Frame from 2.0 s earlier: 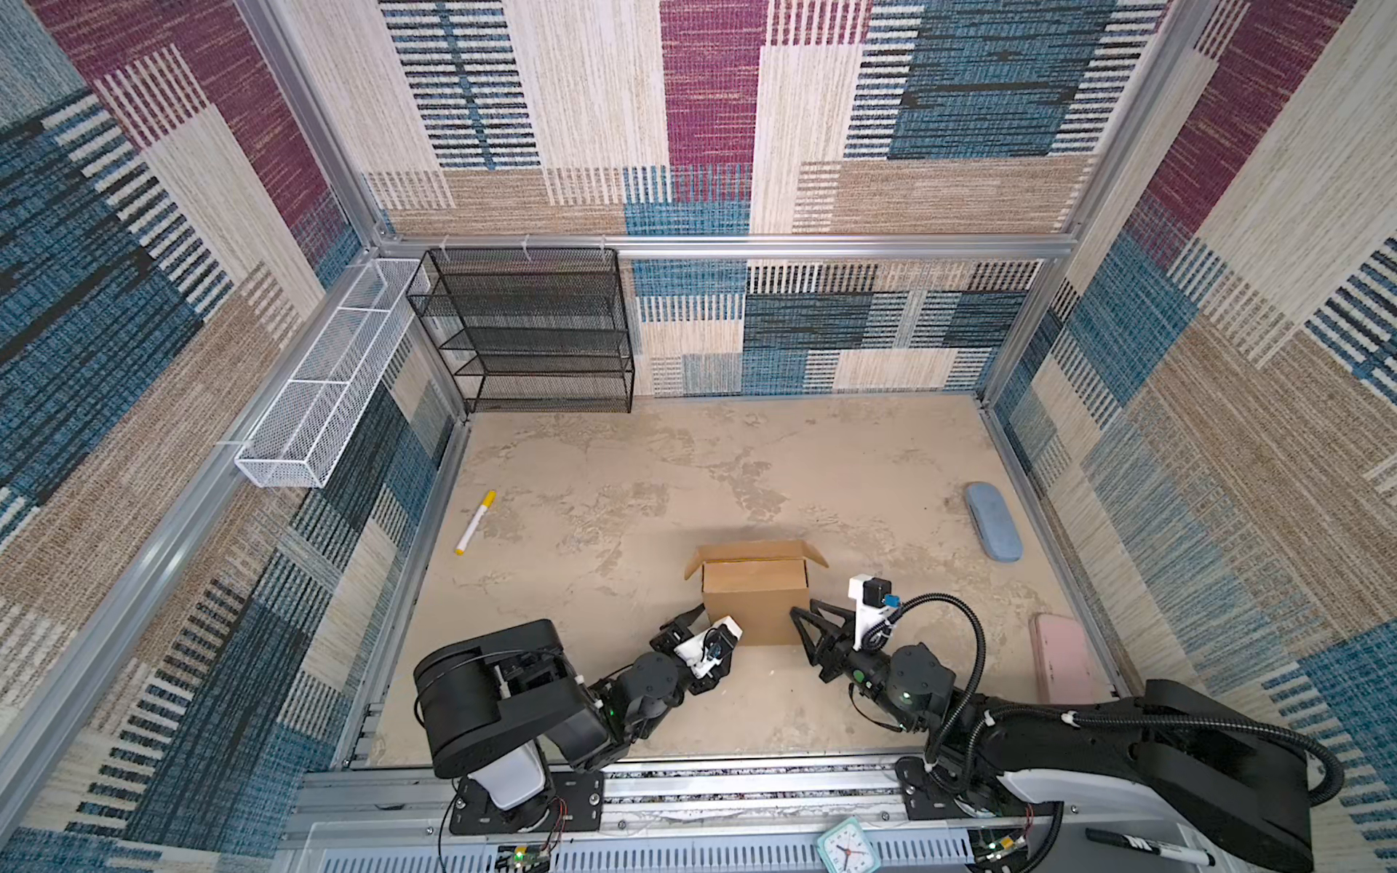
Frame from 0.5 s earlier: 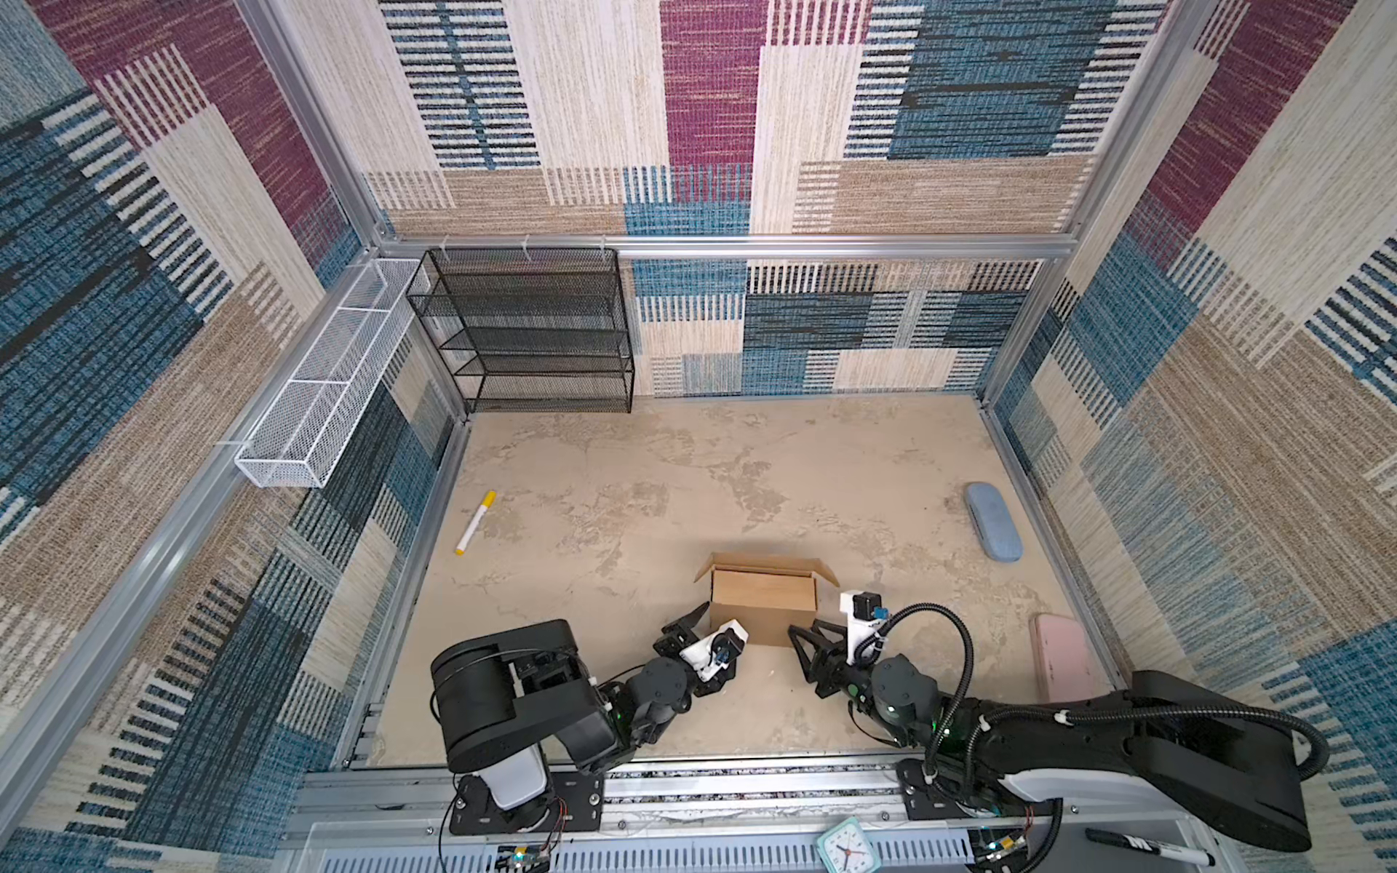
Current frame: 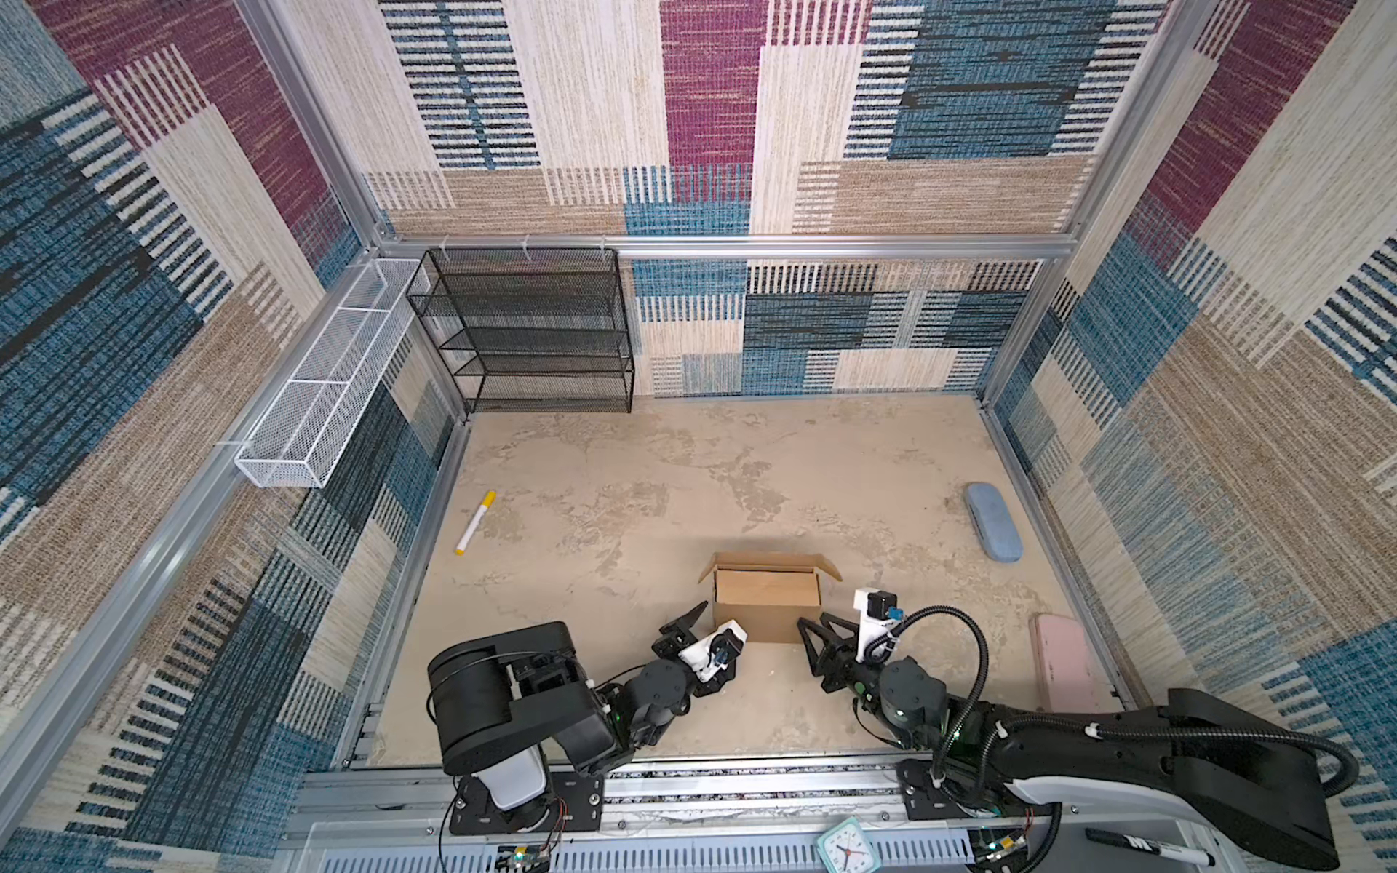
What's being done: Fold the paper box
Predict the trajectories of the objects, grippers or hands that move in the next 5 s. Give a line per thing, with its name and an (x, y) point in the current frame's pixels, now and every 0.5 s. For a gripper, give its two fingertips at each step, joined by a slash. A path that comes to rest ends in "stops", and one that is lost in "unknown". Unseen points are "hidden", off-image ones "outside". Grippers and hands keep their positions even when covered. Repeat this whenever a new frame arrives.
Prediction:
robot's left gripper: (705, 604)/(735, 637) (682, 600)/(730, 644) (670, 593)/(719, 642) (651, 547)/(706, 586) (668, 562)/(710, 593) (685, 573)/(712, 593) (694, 575)/(715, 589) (700, 577)/(714, 587) (698, 574)/(713, 583) (694, 565)/(713, 577) (702, 562)/(714, 570)
robot's right gripper: (801, 622)/(821, 617) (810, 615)/(832, 611) (828, 623)/(853, 618) (823, 582)/(857, 575) (826, 547)/(861, 537) (819, 558)/(843, 549) (817, 562)/(835, 554) (818, 561)/(832, 554) (817, 567)/(830, 560) stops

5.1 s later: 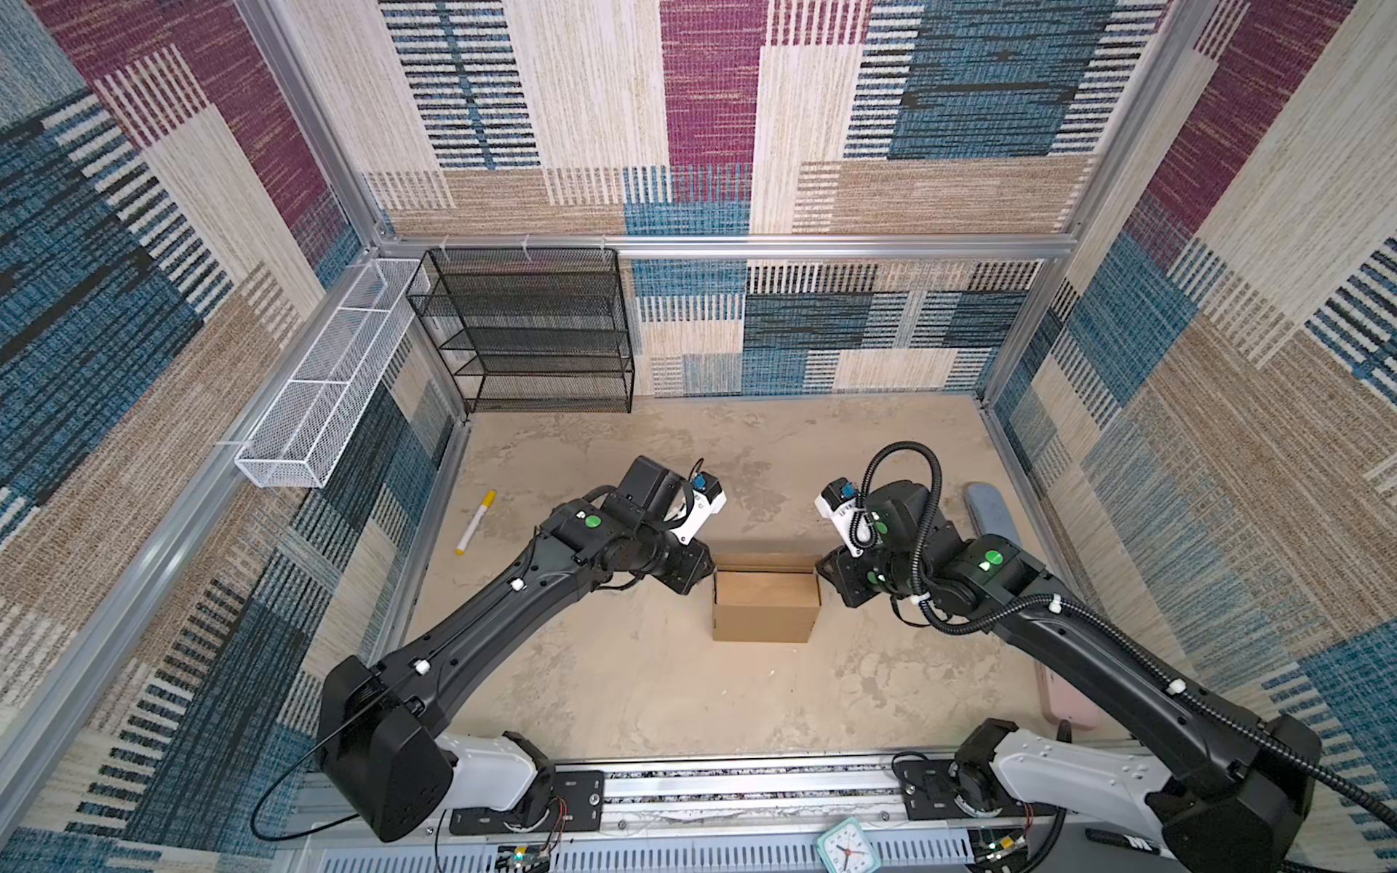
brown cardboard box: (766, 596) (764, 598) (764, 602) (763, 605) (761, 608) (760, 611) (760, 612) (759, 615) (757, 619) stops
robot's left gripper: (702, 563)/(713, 570) (711, 567)/(715, 570) (711, 573)/(713, 574) (715, 577)/(717, 577) (712, 585)/(715, 585) (712, 586)/(715, 586) (712, 589)/(714, 589) (712, 590)/(714, 590) (710, 597)/(712, 597) stops
robot's right gripper: (817, 568)/(825, 564) (817, 569)/(820, 568) (817, 571)/(817, 571) (815, 571)/(815, 571) (808, 574)/(809, 574) (806, 575)/(807, 575) (804, 578)/(804, 577) (804, 580)/(804, 579) (802, 582)/(803, 582) stops

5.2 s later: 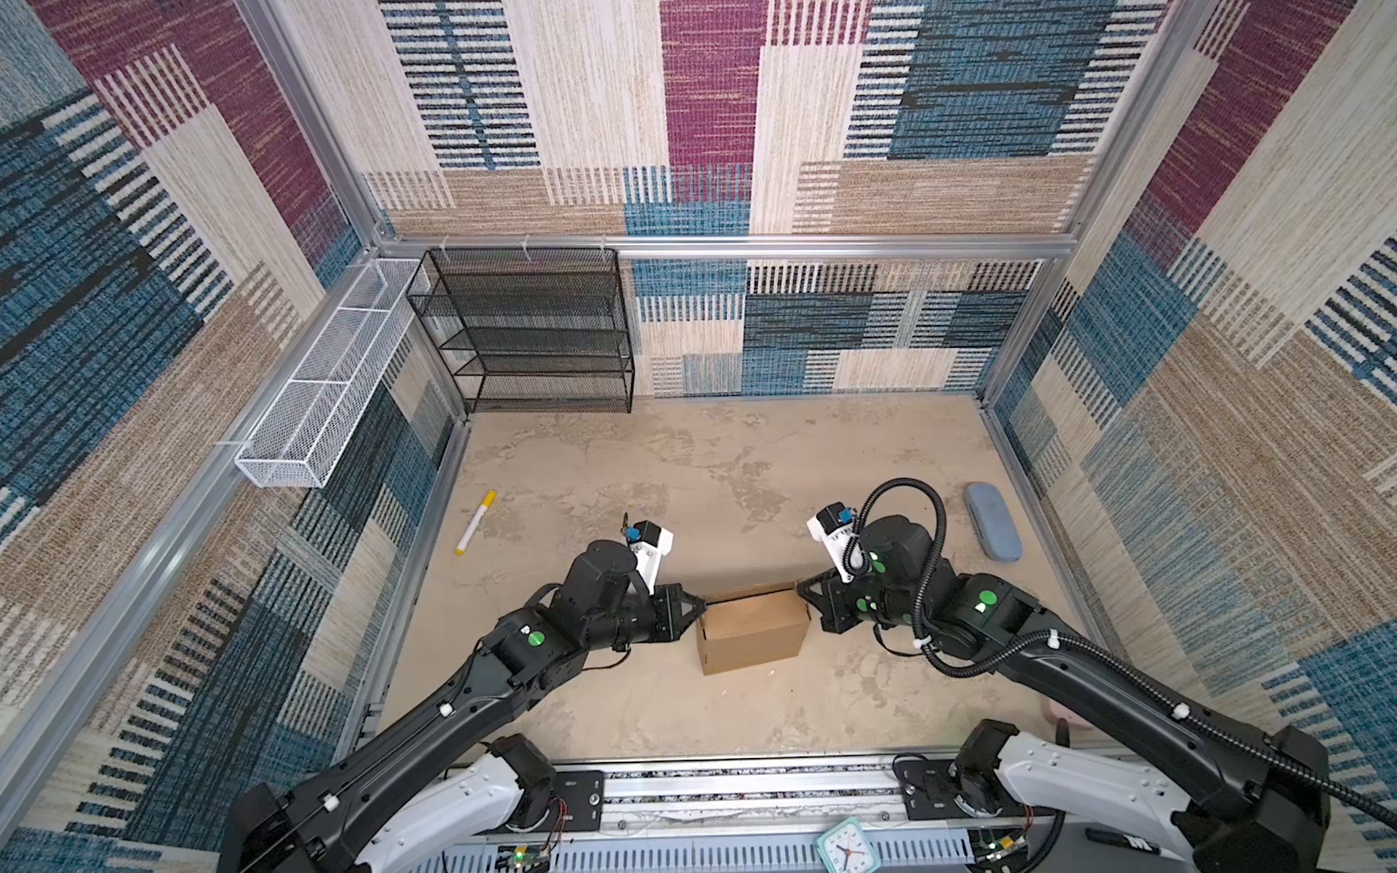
robot's left gripper: (704, 608)/(706, 608) (705, 619)/(707, 619) (706, 624)/(708, 625) (710, 627)/(712, 627) (712, 629)/(714, 629) (712, 629)/(714, 630) (711, 632)/(713, 632) (675, 633)/(724, 643) (670, 618)/(722, 628) (680, 629)/(732, 639) (679, 648)/(728, 655)
robot's right gripper: (798, 593)/(798, 593) (800, 600)/(801, 600) (809, 612)/(810, 611) (812, 616)/(813, 616) (816, 629)/(822, 627) (825, 609)/(838, 605) (776, 596)/(786, 592) (778, 608)/(787, 604) (781, 613)/(788, 610) stops

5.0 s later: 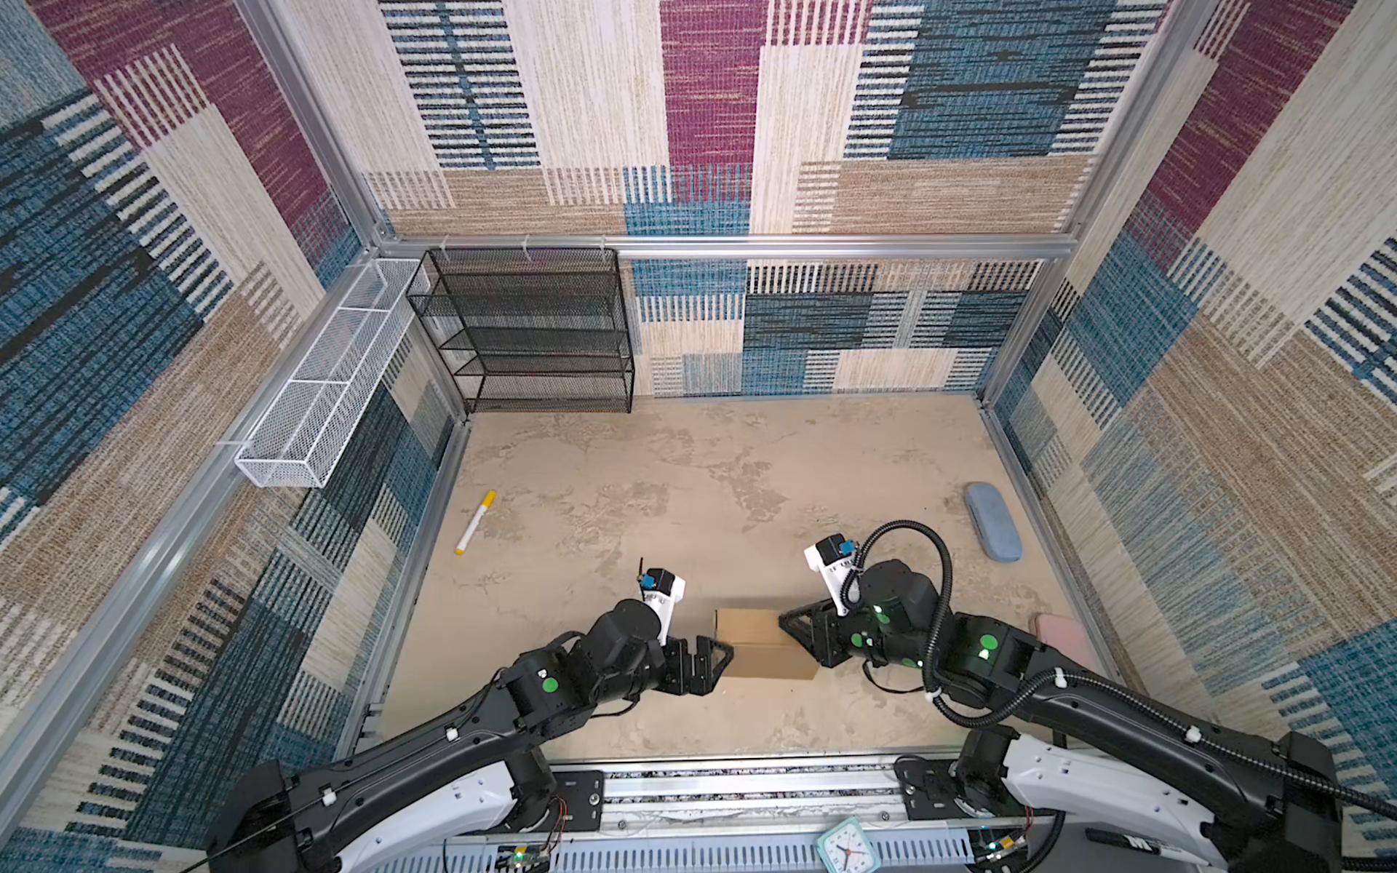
brown cardboard box: (766, 644) (770, 642) (771, 642) (768, 642) (757, 645) (747, 648) (741, 634) (747, 620) stops
robot's left gripper: (681, 646)/(730, 652) (673, 642)/(723, 648) (677, 624)/(729, 630) (681, 626)/(732, 630) (687, 610)/(739, 618) (670, 663)/(716, 670) (651, 654)/(697, 663) (638, 596)/(693, 606) (545, 552)/(600, 537) (492, 561)/(543, 537) (519, 534)/(573, 526)
robot's right gripper: (780, 622)/(788, 619) (791, 611)/(802, 607) (790, 634)/(798, 632) (799, 617)/(812, 613) (810, 636)/(825, 632) (799, 658)/(810, 656) (803, 699)/(815, 696) (794, 594)/(843, 593) (884, 498)/(941, 510) (941, 509)/(997, 531) (911, 511)/(966, 517)

